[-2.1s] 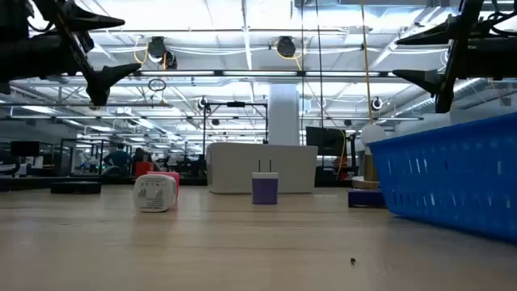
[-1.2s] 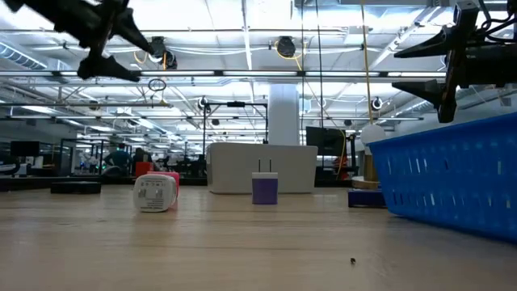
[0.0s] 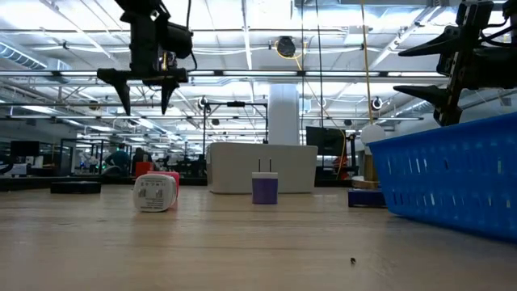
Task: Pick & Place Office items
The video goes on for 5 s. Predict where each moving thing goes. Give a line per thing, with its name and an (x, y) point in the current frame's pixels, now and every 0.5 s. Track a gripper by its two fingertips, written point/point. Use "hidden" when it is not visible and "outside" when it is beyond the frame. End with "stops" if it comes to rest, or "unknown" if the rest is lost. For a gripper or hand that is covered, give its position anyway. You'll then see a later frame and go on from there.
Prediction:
red charger plug: (145, 174) (145, 174) (145, 174) (145, 174) (145, 174) (145, 174) (145, 174) (151, 163) (181, 112) (211, 76) (233, 68)
robot's left gripper: (128, 116)/(161, 115) (128, 132)/(160, 135) (125, 145)/(158, 148) (120, 166)/(155, 168) (125, 180)/(160, 180) (128, 180)/(159, 180) (139, 180)/(150, 180) (146, 173)/(157, 172) (182, 121)/(190, 116) (216, 76)/(222, 67) (238, 74)/(243, 63)

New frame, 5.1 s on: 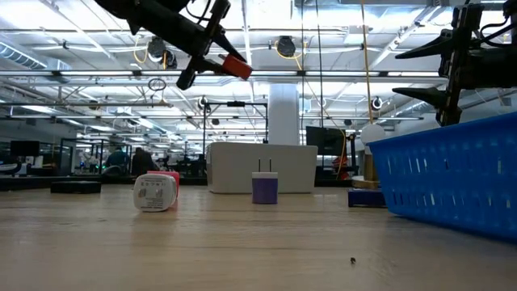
red charger plug: (237, 67) (231, 92) (225, 116) (221, 136) hidden hidden hidden hidden hidden hidden hidden
robot's left gripper: (241, 73)/(246, 62) (242, 90)/(249, 79) (243, 127)/(251, 118) (223, 145)/(232, 139) (218, 148)/(239, 134) (260, 109)/(276, 80) (274, 82)/(283, 49) (281, 61)/(284, 23) (284, 21)/outside outside (257, 23)/outside
robot's right gripper: (398, 69)/(398, 96) (398, 70)/(398, 96) (398, 71)/(398, 97) (398, 71)/(398, 97) (398, 71)/(398, 97) (398, 65)/(397, 92) (396, 60)/(395, 86) (401, 41)/(398, 67) (406, 27)/(400, 53) (398, 38)/(394, 64) (389, 53)/(388, 79)

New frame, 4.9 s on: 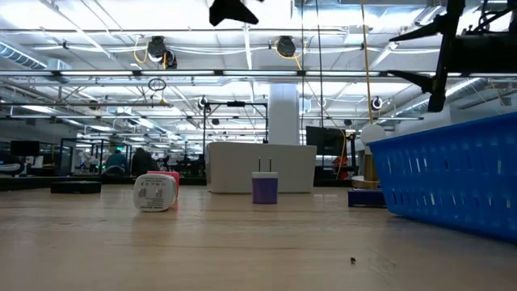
robot's left gripper: (258, 23)/(263, 2) (246, 38)/(255, 23) (219, 55)/(227, 40) (183, 57)/(189, 40) (175, 85)/(179, 68) (162, 137)/(169, 120) (169, 144)/(180, 132) (173, 143)/(184, 131) (177, 144)/(188, 136) (177, 144)/(188, 137) (157, 158)/(167, 153)
robot's right gripper: (390, 51)/(389, 77) (388, 43)/(386, 68) (378, 42)/(378, 68) (377, 40)/(376, 67) (377, 40)/(376, 66) (377, 39)/(376, 66) (377, 39)/(376, 66) (377, 39)/(376, 66) (377, 39)/(376, 66) (378, 33)/(375, 60) (378, 33)/(375, 60)

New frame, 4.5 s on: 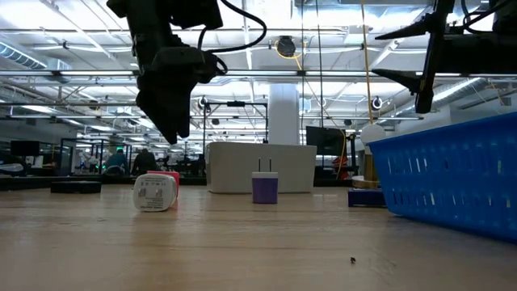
pink charger plug: (163, 188) (163, 188) (163, 188) (163, 188) (163, 188) (178, 160) (220, 85) (218, 101) hidden hidden hidden
robot's left gripper: (177, 144)/(188, 137) (157, 158)/(167, 153) (151, 172)/(161, 167) (153, 184)/(163, 180) (159, 200)/(166, 200) (178, 172)/(185, 165) (230, 78)/(238, 70) (220, 113)/(227, 108) (233, 150)/(242, 145) (231, 150)/(252, 136) (251, 137)/(271, 107)

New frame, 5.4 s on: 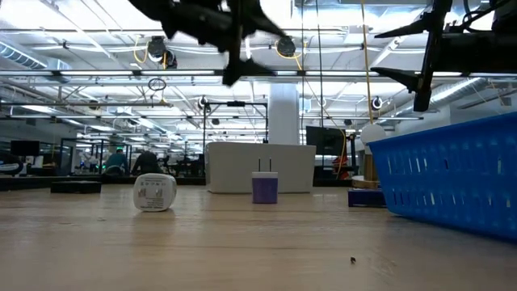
robot's left gripper: (277, 71)/(285, 35) outside outside outside outside outside outside outside (251, 36)/(247, 9) (271, 31)/(271, 3) (276, 28)/outside
robot's right gripper: (377, 31)/(374, 59) outside/(373, 29) outside outside/(348, 22) (334, 6)/(332, 39) outside/(303, 3) outside/(304, 3) outside/(301, 24) (302, 14)/(303, 39) (301, 12)/(303, 38) (302, 9)/(303, 36)

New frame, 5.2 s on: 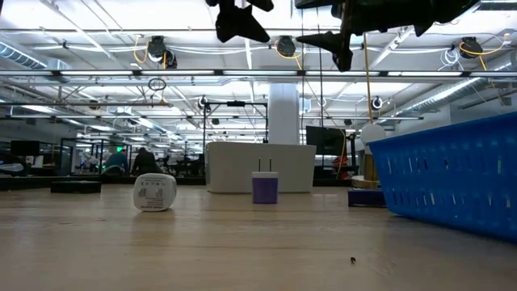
purple charger plug: (265, 188) (265, 188) (265, 188) (265, 188) (265, 188) (265, 188) (265, 188) (265, 188) (262, 184) (255, 132) (250, 62)
robot's left gripper: (268, 40)/(271, 9) (256, 88)/(258, 63) (251, 140)/(259, 124) (257, 148)/(266, 143) (264, 145)/(275, 137) (273, 152)/(287, 144) (269, 180)/(281, 178) (264, 198)/(277, 197) (266, 199)/(269, 199) (260, 145)/(264, 142) (253, 75)/(259, 70)
robot's right gripper: (303, 6)/(303, 34) (306, 40)/(311, 62) (305, 41)/(311, 62) (305, 39)/(310, 60) (305, 39)/(310, 60) (305, 38)/(310, 59) (303, 32)/(307, 53) (303, 29)/(307, 51) (303, 27)/(306, 49) (304, 34)/(309, 56) (305, 23)/(309, 46)

